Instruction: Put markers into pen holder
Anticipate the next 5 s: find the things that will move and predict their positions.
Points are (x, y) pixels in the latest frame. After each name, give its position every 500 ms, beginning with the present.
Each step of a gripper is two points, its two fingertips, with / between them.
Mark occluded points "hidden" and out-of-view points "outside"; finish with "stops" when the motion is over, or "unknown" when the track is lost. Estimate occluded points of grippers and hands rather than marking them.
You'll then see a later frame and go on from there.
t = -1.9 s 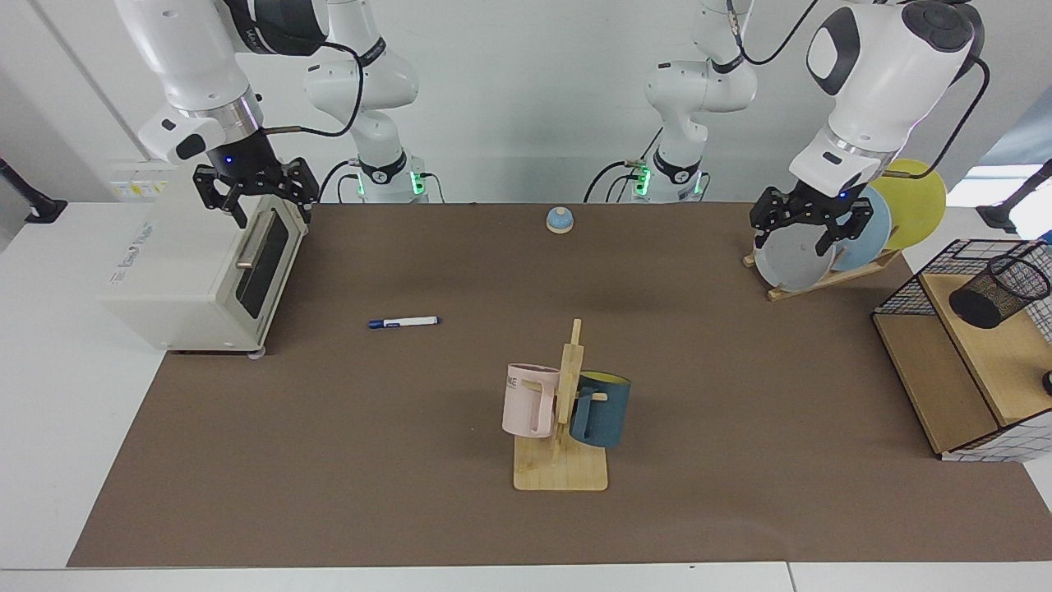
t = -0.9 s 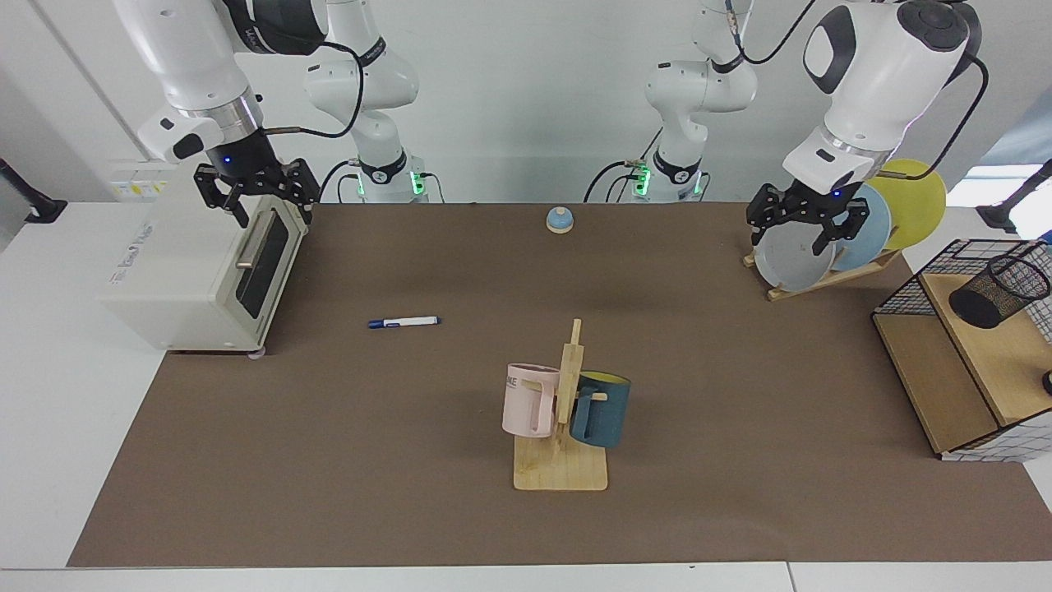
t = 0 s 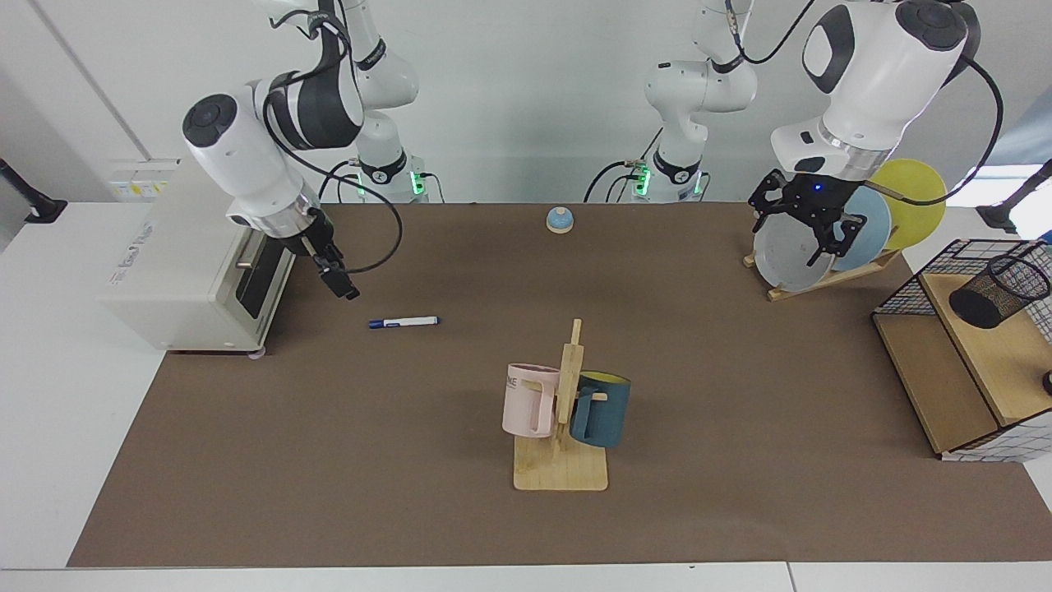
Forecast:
white marker with blue cap: (403, 322) (403, 322) (403, 322) (403, 322) (409, 324) (445, 322) (519, 294) (593, 260) (594, 258) (590, 261) (614, 265)
robot's left gripper: (759, 232)/(810, 263) (760, 231)/(802, 268) (753, 238)/(786, 278) (749, 243)/(778, 284) (749, 243)/(777, 284) (725, 241)/(749, 282) (670, 234)/(691, 275) (618, 237)/(634, 276) (613, 248)/(623, 276) (613, 259)/(616, 266) (615, 259)/(618, 267)
robot's right gripper: (343, 264)/(356, 299) (389, 294)/(386, 335) (391, 303)/(386, 341) (391, 307)/(387, 338) (392, 322)/(391, 329) (424, 327)/(424, 334) (500, 300)/(500, 307) (572, 266)/(573, 273) (581, 263)/(582, 270) (580, 265)/(580, 272) (553, 255)/(562, 285)

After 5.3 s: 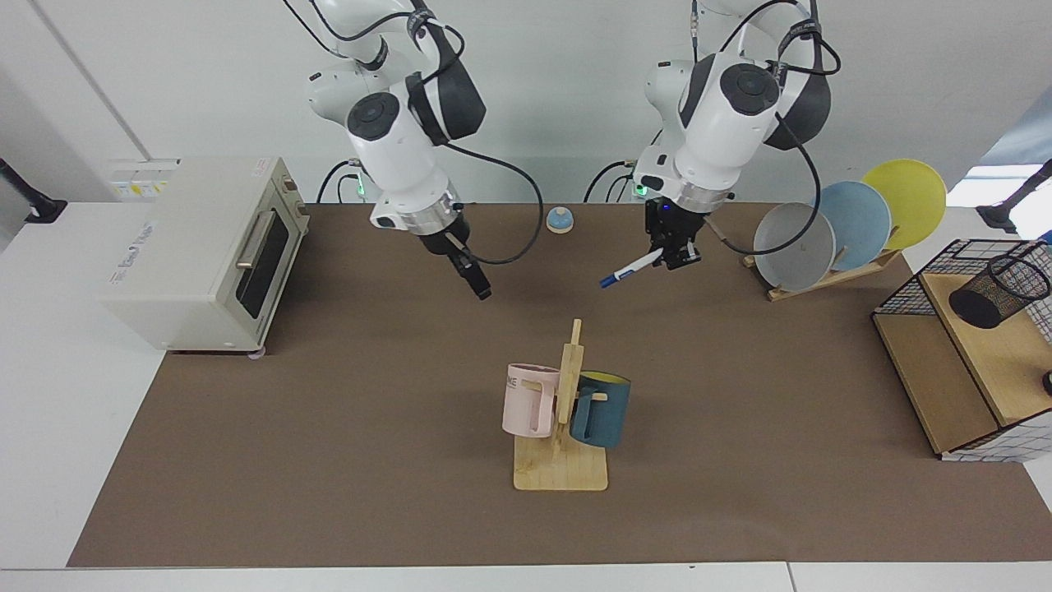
white marker with blue cap: (631, 268) (759, 285) (892, 280) (995, 268) (1037, 253) (1033, 267) (1025, 287) stops
robot's left gripper: (650, 259)/(655, 266) (769, 271)/(777, 278) (916, 265)/(926, 272) (1046, 242)/outside outside outside outside (1017, 244)/outside (859, 283)/(914, 317) (808, 285)/(867, 302) (790, 267)/(848, 268)
robot's right gripper: (466, 265)/(487, 296) (304, 258)/(346, 273) (230, 226)/(289, 228) (225, 209)/(285, 211) (232, 208)/(292, 209) (248, 202)/(306, 202) stops

